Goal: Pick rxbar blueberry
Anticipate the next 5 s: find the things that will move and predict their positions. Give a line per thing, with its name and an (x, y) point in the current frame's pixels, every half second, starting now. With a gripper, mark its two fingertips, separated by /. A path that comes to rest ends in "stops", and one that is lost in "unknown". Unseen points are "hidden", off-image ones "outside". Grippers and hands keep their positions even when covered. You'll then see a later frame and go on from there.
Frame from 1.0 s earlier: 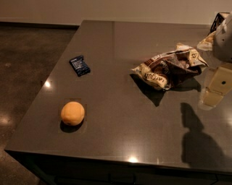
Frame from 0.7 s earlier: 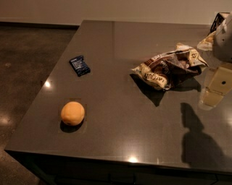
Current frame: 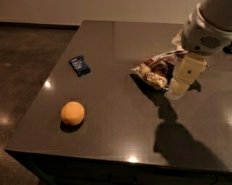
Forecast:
dark blue rxbar blueberry bar: (80, 66) (80, 66) (80, 66) (80, 66) (80, 66) (80, 66) (80, 66) (80, 66) (80, 66) (83, 64) (85, 59)
robot gripper: (171, 97)/(173, 42) (138, 92)/(145, 42) (111, 88)/(127, 45) (91, 83)/(115, 48) (74, 78)/(107, 51) (67, 77)/(100, 52) (66, 77)/(97, 52) (68, 76)/(95, 55) (73, 75)/(90, 62) (82, 69)/(92, 60) (87, 62)/(94, 55)

